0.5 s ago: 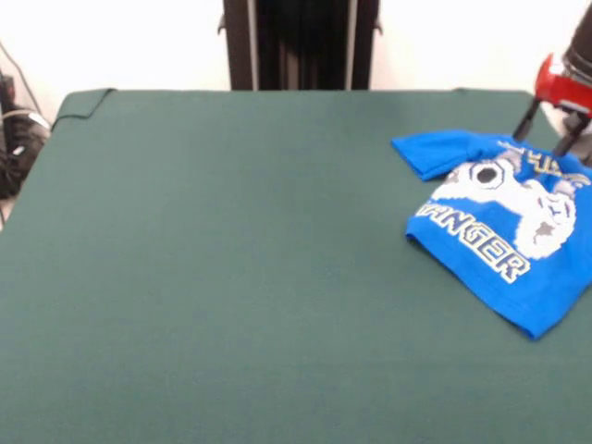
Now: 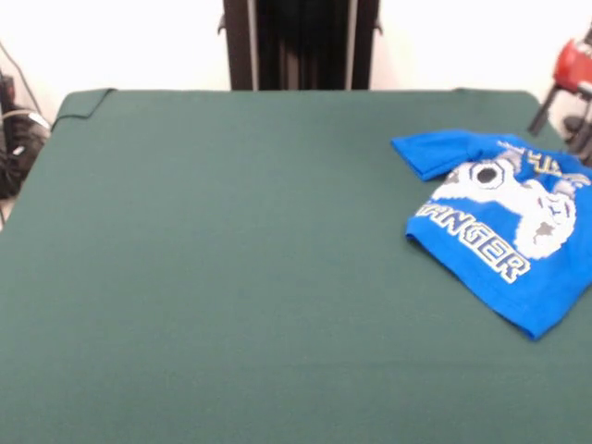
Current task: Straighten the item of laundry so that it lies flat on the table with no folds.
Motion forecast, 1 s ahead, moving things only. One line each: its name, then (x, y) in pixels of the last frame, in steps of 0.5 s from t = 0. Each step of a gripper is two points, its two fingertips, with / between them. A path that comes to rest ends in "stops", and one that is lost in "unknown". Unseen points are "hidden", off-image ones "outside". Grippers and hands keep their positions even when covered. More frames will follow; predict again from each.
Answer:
blue printed T-shirt: (512, 218) (512, 218) (507, 232)
gripper: (571, 151)/(540, 137) (584, 191)/(550, 177) (563, 229)/(530, 214)

